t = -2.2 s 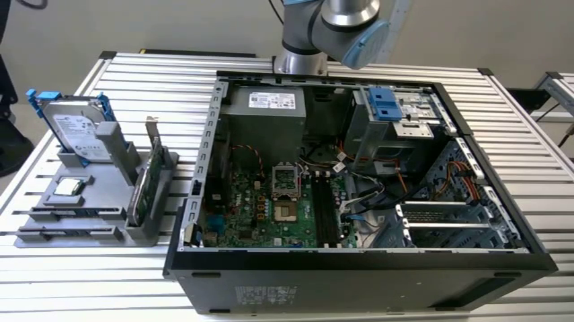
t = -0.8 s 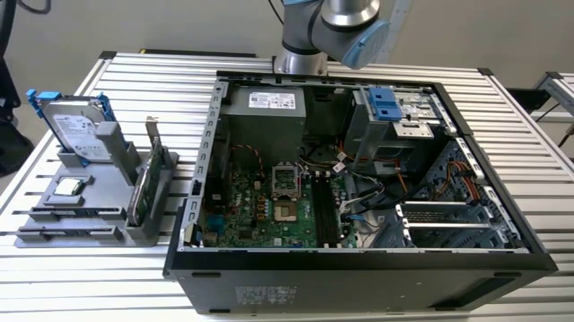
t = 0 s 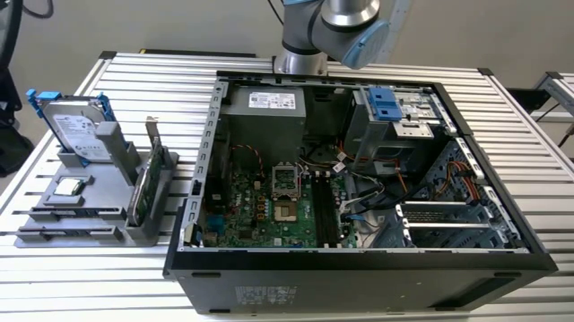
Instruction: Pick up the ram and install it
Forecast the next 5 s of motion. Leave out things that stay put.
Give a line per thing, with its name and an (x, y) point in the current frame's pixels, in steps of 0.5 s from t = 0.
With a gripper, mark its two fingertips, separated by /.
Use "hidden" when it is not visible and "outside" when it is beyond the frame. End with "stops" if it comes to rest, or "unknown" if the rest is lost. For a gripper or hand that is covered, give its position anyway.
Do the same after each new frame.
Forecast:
gripper: outside/(25, 134) outside/(26, 135) outside/(28, 137) outside/(29, 138) outside/(30, 139) outside/(31, 140) outside/(32, 141) outside/(33, 143) outside/(34, 144) stops

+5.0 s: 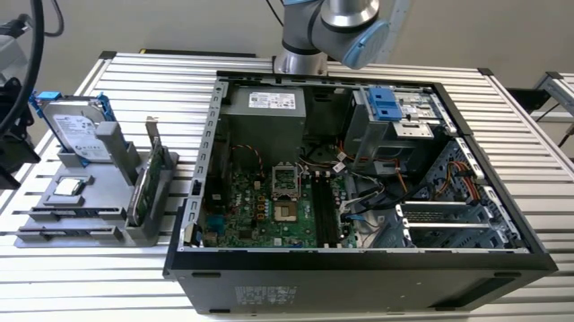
gripper: outside/(36, 147) outside/(38, 149) outside/(39, 150) (1, 206)/(41, 152) (3, 208)/(42, 154) (5, 210)/(44, 156) (7, 211)/(45, 157) (9, 213)/(46, 159) (11, 214)/(48, 160) stops

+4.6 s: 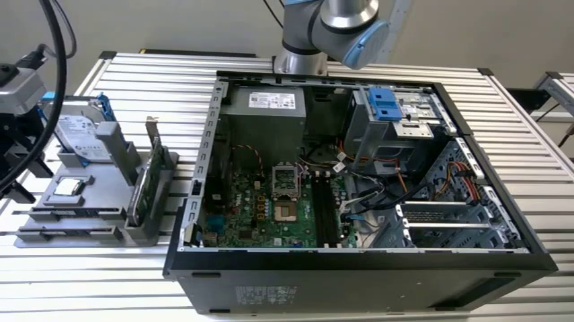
gripper: (13, 216)/(49, 162) (14, 217)/(51, 164) (16, 218)/(52, 165) (17, 220)/(53, 167) (19, 221)/(54, 168) (20, 222)/(55, 169) (22, 223)/(56, 170) (23, 224)/(57, 172) stops

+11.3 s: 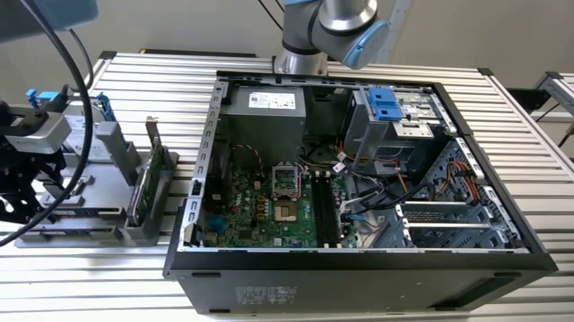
gripper: (36, 236)/(67, 185) (37, 236)/(67, 185) (37, 237)/(68, 186) (39, 240)/(69, 189) (41, 243)/(71, 192) (42, 246)/(71, 195) (43, 249)/(72, 197) (43, 249)/(72, 198) (44, 249)/(73, 198) stops

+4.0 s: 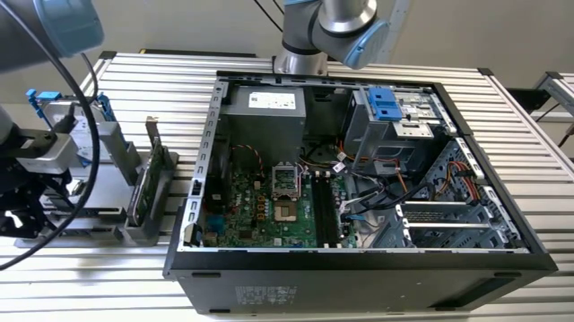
gripper: (44, 249)/(73, 198) (45, 250)/(74, 199) (47, 252)/(75, 201) (50, 254)/(77, 203) (51, 255)/(78, 204) (53, 255)/(79, 205) stops

